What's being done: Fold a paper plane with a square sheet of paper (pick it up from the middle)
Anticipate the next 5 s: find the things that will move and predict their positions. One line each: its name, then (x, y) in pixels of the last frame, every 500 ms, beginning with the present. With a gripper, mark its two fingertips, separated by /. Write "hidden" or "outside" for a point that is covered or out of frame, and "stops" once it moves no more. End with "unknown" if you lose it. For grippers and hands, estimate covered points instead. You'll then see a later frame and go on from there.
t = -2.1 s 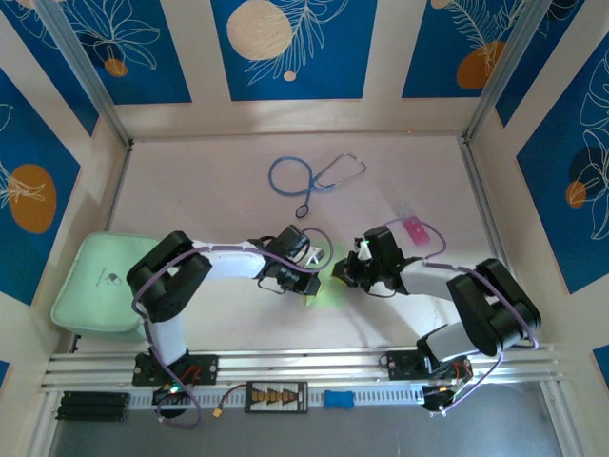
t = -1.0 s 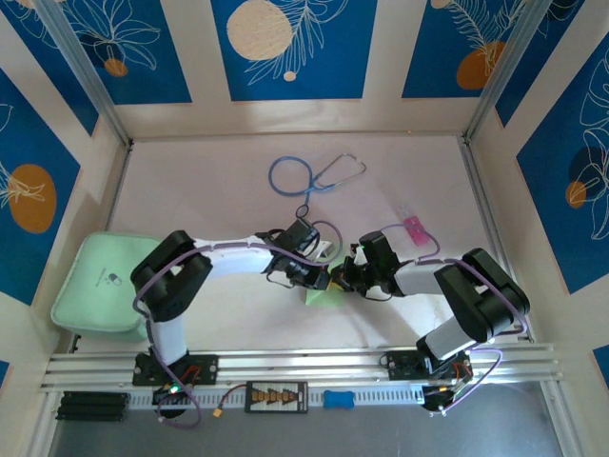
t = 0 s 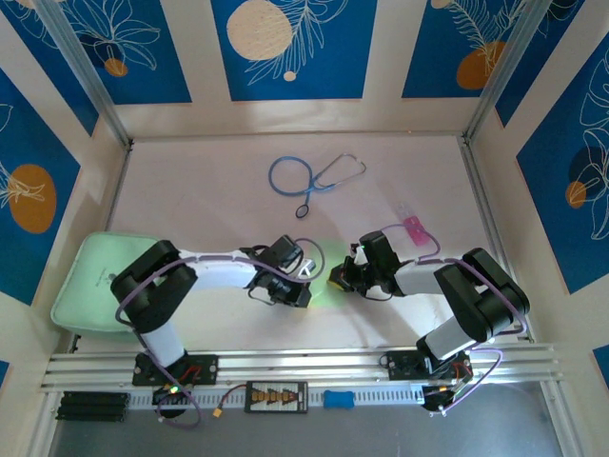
robot's left gripper: (307, 305)/(308, 305) (312, 294)/(313, 294) (314, 296)/(314, 297) (314, 296)/(314, 296) (313, 296)/(314, 296) (314, 296)/(314, 296) (319, 276)/(323, 277) (312, 283)/(314, 283) stops
robot's right gripper: (330, 279)/(331, 279) (331, 279)/(331, 279) (332, 278)/(333, 278) (324, 283)/(325, 284) (334, 276)/(335, 276) (352, 264)/(353, 266) (341, 287)/(349, 292) (338, 299)/(346, 304) (330, 293)/(341, 300) (329, 273)/(340, 283) (332, 269)/(341, 278)

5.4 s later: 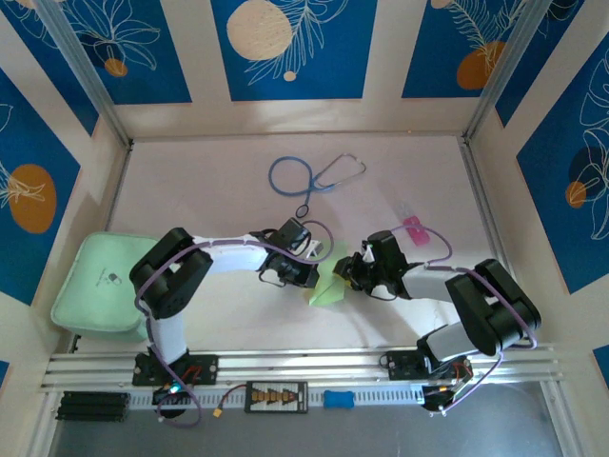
folded light green paper: (328, 272) (329, 271) (334, 263) (352, 257) (341, 261) (324, 265) stops
robot's left gripper: (314, 284)/(315, 284) (312, 283)/(316, 284) (299, 263)/(311, 266) (265, 235)/(296, 241) (209, 237)/(245, 234) (201, 244)/(237, 240) (259, 263)/(290, 264) (285, 266)/(313, 266) (287, 267)/(314, 264) (288, 271)/(308, 267) (298, 277)/(308, 274)
robot's right gripper: (335, 271)/(340, 276) (338, 270)/(340, 272) (342, 261)/(342, 261) (362, 256)/(363, 256) (344, 253)/(346, 253) (291, 262)/(307, 259) (341, 266)/(346, 268) (337, 263)/(339, 265) (334, 267)/(336, 268) (333, 273)/(335, 274) (333, 273)/(335, 274)

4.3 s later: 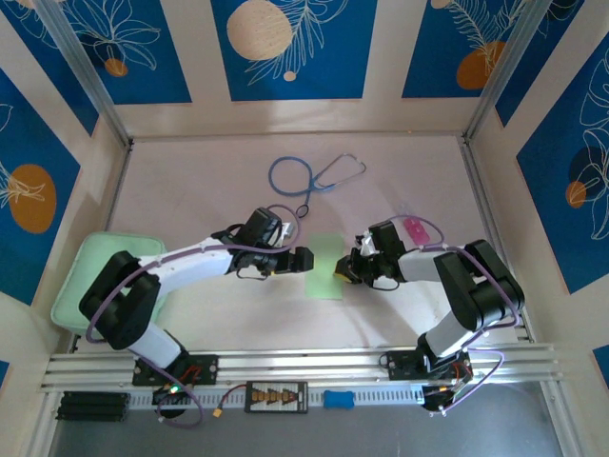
folded light green paper: (324, 266) (324, 267) (324, 267) (324, 268) (324, 267) (324, 267) (320, 270) (314, 271) stops
robot's left gripper: (286, 268)/(310, 265) (295, 275)/(308, 272) (301, 276)/(311, 273) (303, 274)/(312, 271) (305, 273)/(313, 269) (308, 270)/(314, 266) (305, 272)/(307, 271) (297, 276)/(299, 275) stops
robot's right gripper: (334, 272)/(336, 274) (333, 273)/(335, 274) (333, 273)/(335, 274) (333, 274)/(335, 275) (333, 274)/(335, 275) (332, 273)/(335, 275) (329, 270)/(338, 276) (310, 294)/(325, 285) (297, 306)/(310, 287) (300, 299)/(309, 285) (301, 296)/(308, 286)

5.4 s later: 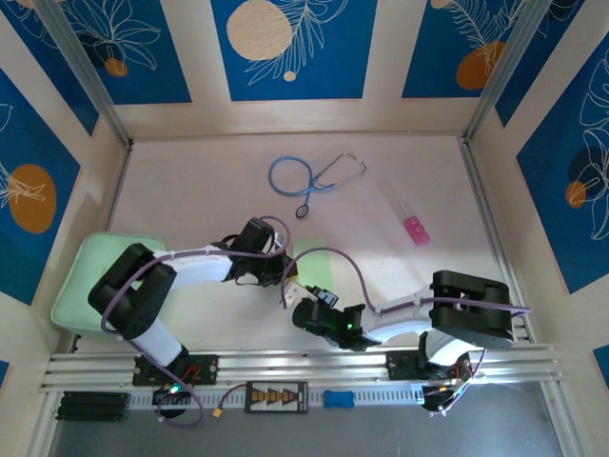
robot's left gripper: (294, 276)/(297, 274) (276, 266)/(291, 260) (271, 255)/(282, 250) (299, 242)/(303, 240) (307, 257)/(310, 256) stops
robot's right gripper: (303, 292)/(305, 289) (305, 282)/(305, 282) (306, 283)/(307, 283) (305, 288)/(306, 287) (302, 287)/(302, 286) (305, 286)/(306, 286) (311, 279)/(312, 279) (315, 280)/(315, 280) stops

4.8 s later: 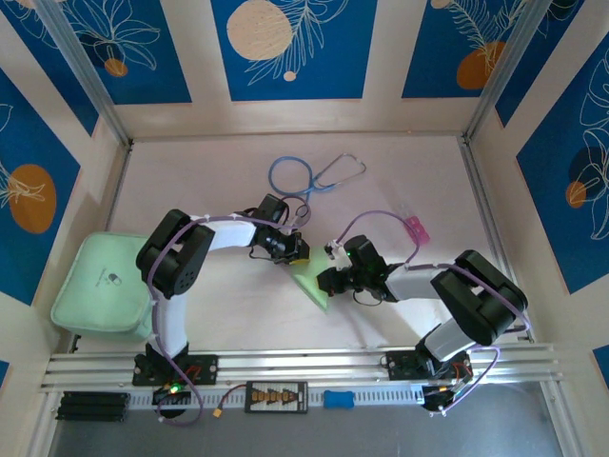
robot's left gripper: (307, 261)/(310, 260) (307, 261)/(310, 260) (304, 257)/(313, 254) (303, 266)/(303, 266) (310, 276)/(311, 275) (306, 284)/(307, 284) stops
robot's right gripper: (318, 280)/(319, 280) (319, 281)/(319, 281) (317, 281)/(317, 281) (316, 281)/(317, 281) (316, 281)/(317, 281) (316, 281)/(316, 281) (313, 276)/(323, 274) (311, 287)/(312, 287) (306, 294)/(306, 294) (309, 299)/(310, 300) (313, 304)/(314, 304)

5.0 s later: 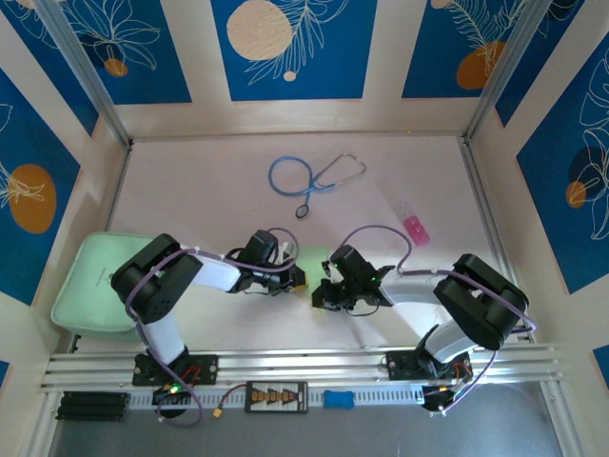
robot's left gripper: (307, 284)/(307, 284) (307, 284)/(307, 284) (307, 284)/(307, 284) (307, 284)/(307, 284) (307, 284)/(307, 284) (307, 283)/(307, 282) (302, 282)/(303, 281) (290, 272)/(291, 271) (291, 264)/(292, 264) (306, 283)/(307, 282) (305, 283)/(306, 283)
robot's right gripper: (313, 304)/(314, 304) (320, 310)/(321, 310) (324, 302)/(324, 303) (310, 291)/(311, 291) (310, 297)/(311, 297) (310, 297)/(310, 297) (310, 297)/(310, 297) (310, 297)/(310, 297) (315, 299)/(315, 299) (319, 299)/(319, 299) (309, 291)/(309, 291)

